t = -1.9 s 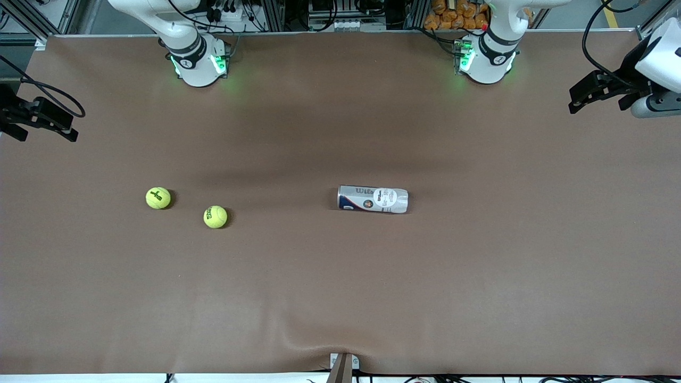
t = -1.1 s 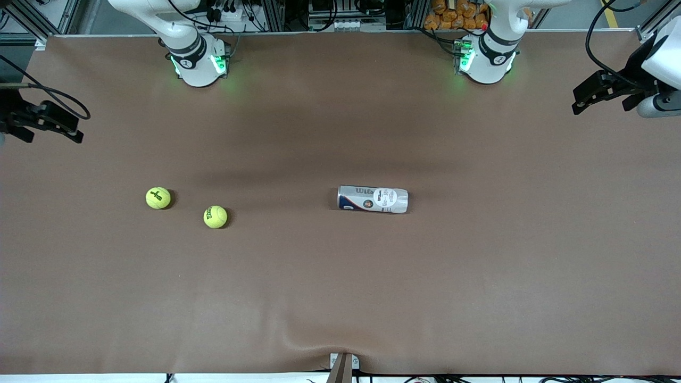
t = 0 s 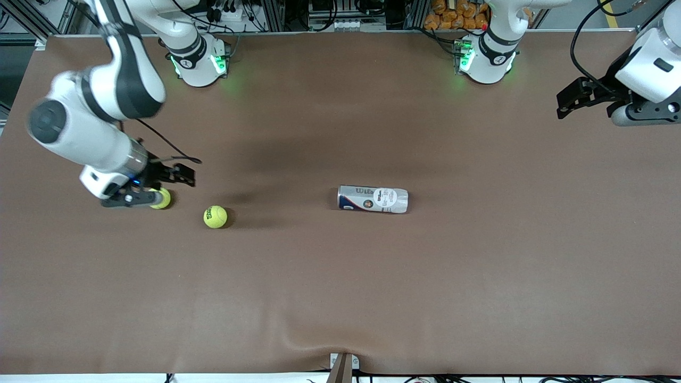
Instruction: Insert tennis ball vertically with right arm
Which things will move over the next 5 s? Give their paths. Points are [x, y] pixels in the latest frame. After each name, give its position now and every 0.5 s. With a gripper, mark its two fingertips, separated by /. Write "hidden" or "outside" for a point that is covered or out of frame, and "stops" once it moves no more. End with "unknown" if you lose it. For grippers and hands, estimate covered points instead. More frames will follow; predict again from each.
yellow tennis ball: [215, 217] [215, 217] [215, 217] [215, 217] [215, 217] [212, 220] [200, 220] [187, 221] [179, 221] stops
robot's left gripper: [560, 115]/[606, 113] [500, 134]/[544, 139] [423, 155]/[462, 168] [374, 159]/[406, 178] [355, 166]/[377, 192] [348, 171]/[359, 198] [346, 179]/[350, 206] [351, 179]/[353, 205] [353, 181]/[351, 207] [354, 185]/[351, 210] [352, 187]/[350, 212]
robot's right gripper: [161, 187]/[193, 183] [191, 210]/[220, 207] [196, 219]/[224, 216] [200, 218]/[227, 216] [201, 218]/[227, 216] [204, 221]/[223, 219] [190, 221]/[211, 219] [178, 223]/[200, 220] [170, 224]/[193, 221] stops

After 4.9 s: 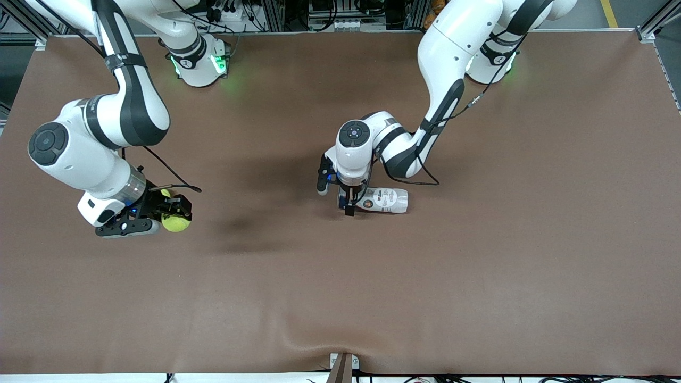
clear tennis ball can with white label: [372, 199] [372, 199] [372, 199] [370, 198] [361, 193] [342, 172] [324, 155] [304, 154] [285, 153] [274, 156] [272, 164]
robot's left gripper: [352, 187]/[350, 211] [352, 188]/[349, 213] [351, 189]/[349, 212] [351, 192]/[349, 210] [336, 186]/[335, 204] [312, 171]/[318, 190] [295, 161]/[308, 178] [277, 157]/[295, 168] [263, 164]/[282, 173] [253, 164]/[273, 172] [253, 170]/[273, 177]

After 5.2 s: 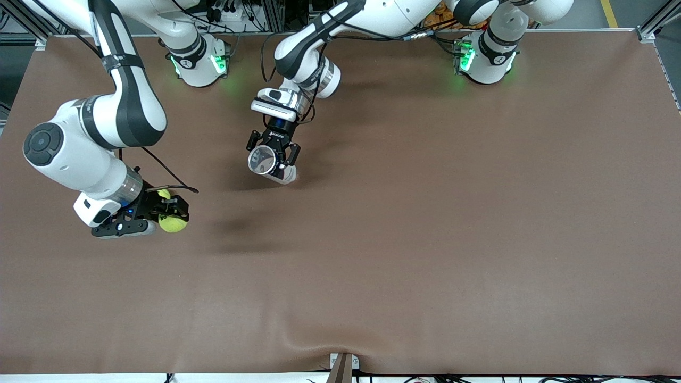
yellow tennis ball: [172, 219] [190, 210] [223, 190] [244, 171] [254, 161] [260, 159] [264, 159] [265, 159] [266, 158] [273, 167] [283, 182]
robot's right gripper: [163, 221]/[186, 218] [181, 215]/[203, 214] [219, 190]/[242, 191] [234, 168]/[257, 170] [245, 158]/[267, 159] [248, 155]/[271, 156] [247, 154]/[272, 156] [243, 154]/[275, 156] [228, 160]/[260, 161] [227, 160]/[259, 161] [208, 167]/[240, 167]

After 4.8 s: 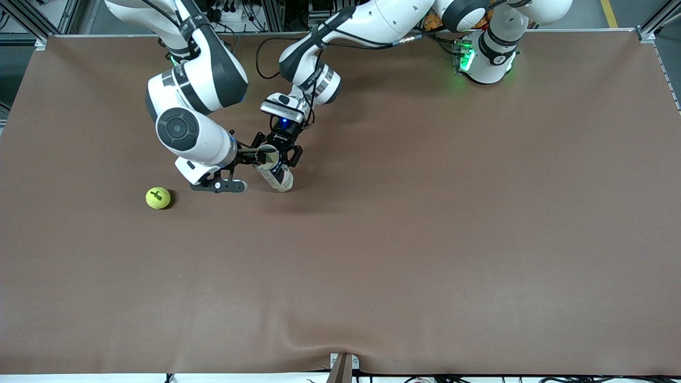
yellow tennis ball: [159, 198] [159, 198] [159, 198] [159, 198] [159, 198] [159, 198] [159, 199] [164, 205] [198, 192] [227, 176] [253, 161]
robot's right gripper: [226, 160]/[257, 161] [164, 179]/[196, 178] [119, 206]/[150, 201] [126, 210]/[154, 205] [134, 201]/[160, 197] [142, 199]/[167, 195] [148, 199]/[165, 196] [151, 207]/[168, 204] [187, 194]/[206, 193] [220, 168]/[242, 170] [247, 155]/[269, 157]

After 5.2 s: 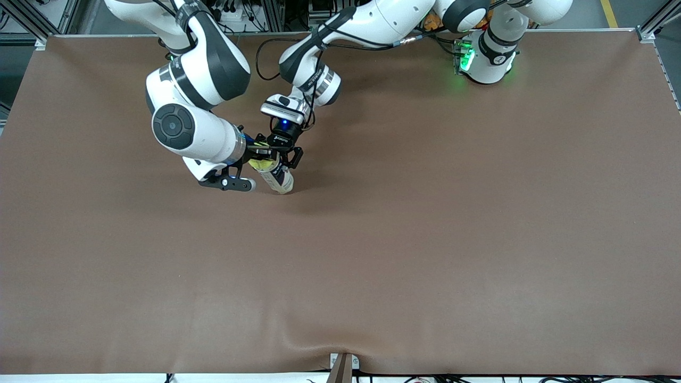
yellow tennis ball: [262, 156] [264, 158] [266, 159] [266, 159] [266, 159] [266, 159] [267, 163] [272, 168] stops
robot's right gripper: [249, 154]/[271, 156] [251, 159]/[272, 162] [242, 161]/[273, 165] [231, 167]/[262, 170] [231, 168]/[262, 171] [231, 168]/[262, 171] [226, 158]/[259, 161] [229, 160]/[261, 163] [220, 165]/[252, 169] [144, 171]/[178, 175] [76, 154]/[115, 155]

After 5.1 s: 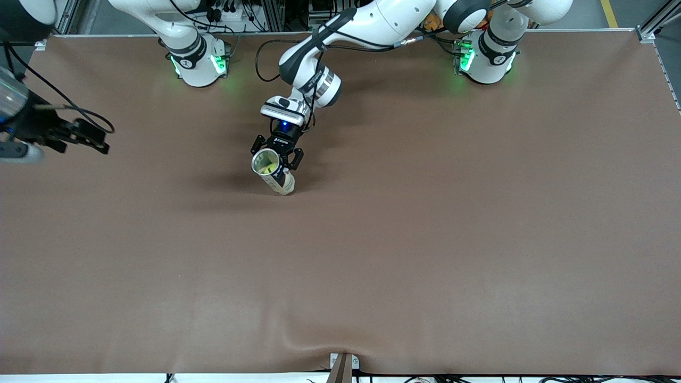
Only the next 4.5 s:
robot's left gripper: [254, 172]/[277, 180] [253, 170]/[280, 180] [251, 159]/[279, 168] [254, 163]/[282, 172] [255, 165]/[283, 173] [261, 174]/[289, 180] [264, 168]/[292, 175] [266, 156]/[293, 163] [273, 137]/[300, 142] [274, 119]/[302, 120]
robot's right gripper: [68, 150]/[107, 150] [45, 135]/[89, 134] stops

